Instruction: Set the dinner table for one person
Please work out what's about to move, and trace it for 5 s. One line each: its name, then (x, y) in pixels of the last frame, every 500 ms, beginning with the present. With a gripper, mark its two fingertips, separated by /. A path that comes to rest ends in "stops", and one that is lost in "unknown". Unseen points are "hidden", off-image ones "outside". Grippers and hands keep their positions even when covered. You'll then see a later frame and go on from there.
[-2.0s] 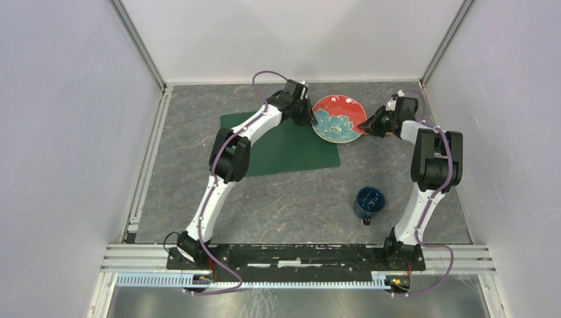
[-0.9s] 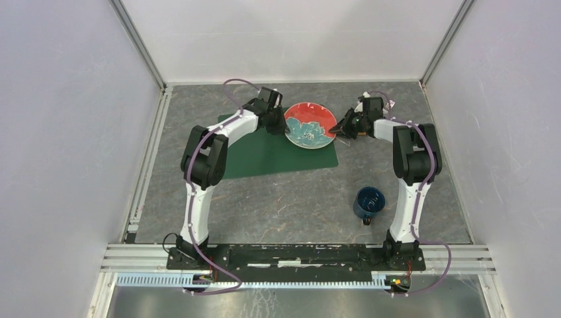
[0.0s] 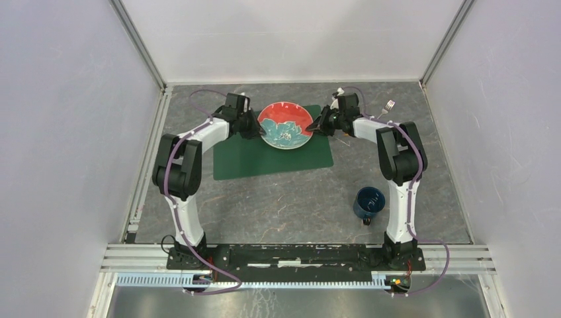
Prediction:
red and teal plate: (286, 125) (272, 124) (269, 125) (267, 131) (266, 138) (267, 139) (269, 135) (269, 137) (270, 139) (270, 141) (282, 142)
green placemat: (271, 141) (271, 141) (271, 141) (271, 141) (271, 141) (271, 141) (271, 141) (272, 143) (273, 145) (273, 147) (285, 148)
robot's left gripper: (265, 134)/(267, 133) (252, 133)/(254, 133) (250, 136)/(251, 135) (247, 144)/(248, 142) (247, 150)/(248, 149) (249, 152)/(250, 151) (250, 144)/(253, 141) (250, 145)/(254, 139) (241, 145)/(246, 139) (235, 142)/(240, 136) (235, 142)/(240, 136)
robot's right gripper: (306, 130)/(307, 131) (293, 127)/(294, 128) (291, 127)/(291, 127) (288, 131)/(288, 132) (288, 139)/(288, 139) (288, 139)/(289, 140) (282, 137)/(291, 141) (279, 136)/(291, 141) (276, 142)/(288, 146) (282, 146)/(294, 150) (295, 142)/(308, 148)

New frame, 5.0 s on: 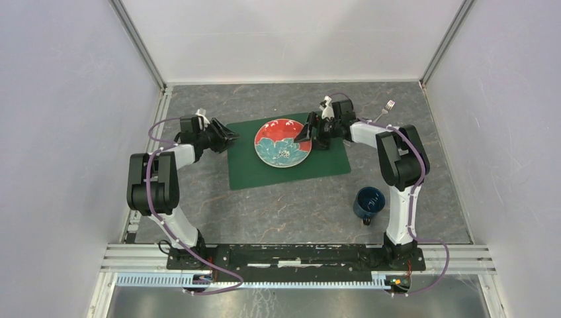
red and teal plate: (283, 142) (290, 142) (291, 142) (296, 140) (296, 135) (294, 129) stops
green placemat: (286, 148) (293, 148) (295, 148) (298, 146) (298, 141) (297, 135) stops
robot's left gripper: (235, 142)/(240, 136) (236, 142)/(240, 136) (256, 149)/(262, 144) (260, 142)/(265, 137) (263, 132)/(268, 127) (259, 129)/(264, 124) (259, 123)/(264, 118) (257, 122)/(262, 117) (254, 114)/(259, 108) (266, 127)/(271, 122) (267, 127)/(272, 122)
robot's right gripper: (296, 141)/(309, 148) (305, 137)/(317, 144) (305, 137)/(317, 144) (308, 140)/(321, 147) (308, 139)/(322, 147) (305, 126)/(318, 135) (305, 125)/(317, 134) (306, 124)/(318, 133) (316, 127)/(329, 136) (317, 128)/(329, 136) (316, 130)/(322, 134)

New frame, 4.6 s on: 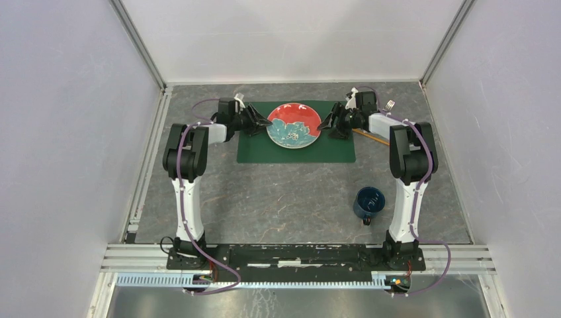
robot's left gripper: (267, 128)/(272, 123) (267, 127)/(272, 122) (269, 125)/(270, 124) (269, 125)/(269, 125) (268, 126)/(268, 126) (270, 128)/(270, 128) (270, 130)/(273, 127) (272, 129)/(278, 123) (261, 118)/(268, 111) (251, 109)/(258, 102) (251, 114)/(257, 106)
robot's right gripper: (318, 129)/(328, 135) (314, 130)/(320, 134) (313, 131)/(315, 133) (313, 131)/(313, 131) (312, 133)/(312, 133) (314, 137)/(314, 137) (313, 140)/(315, 140) (302, 139)/(316, 146) (316, 135)/(330, 144) (330, 133)/(345, 142) (339, 131)/(355, 140)

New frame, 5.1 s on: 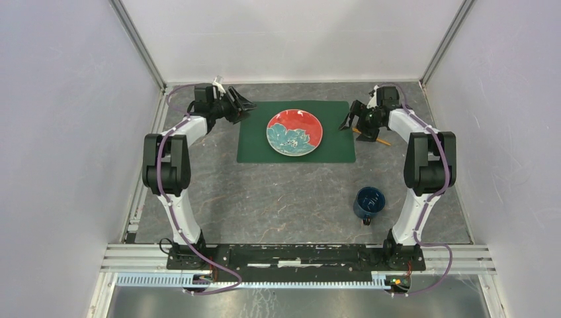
robot's left gripper: (250, 114)/(257, 106) (248, 113)/(254, 105) (247, 113)/(253, 105) (247, 112)/(253, 105) (247, 117)/(253, 109) (248, 115)/(253, 108) (248, 116)/(253, 110) (248, 108)/(253, 102) (245, 107)/(250, 101) (241, 103)/(245, 99) (242, 107)/(245, 102)
robot's right gripper: (340, 129)/(356, 138) (346, 121)/(362, 131) (346, 122)/(362, 131) (357, 115)/(376, 120) (371, 115)/(394, 116) (372, 134)/(395, 134) (367, 131)/(388, 133) (358, 123)/(377, 127) (356, 122)/(375, 126) (355, 136)/(372, 141) (360, 129)/(378, 132)

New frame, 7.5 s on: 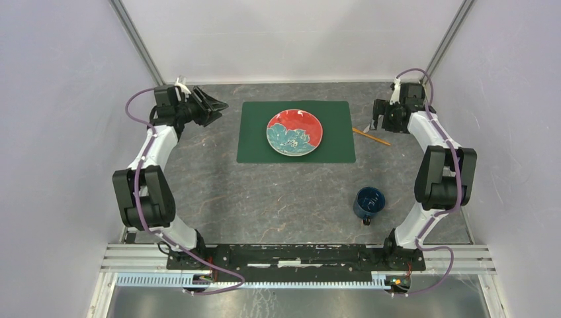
robot's right gripper: (372, 128)/(393, 130) (371, 139)/(393, 142) (369, 145)/(389, 148) (369, 135)/(385, 138) (368, 141)/(381, 143) (367, 128)/(380, 129) (367, 135)/(379, 136) (366, 141)/(378, 142) (360, 125)/(376, 127) (354, 128)/(373, 130) (340, 136)/(359, 138)

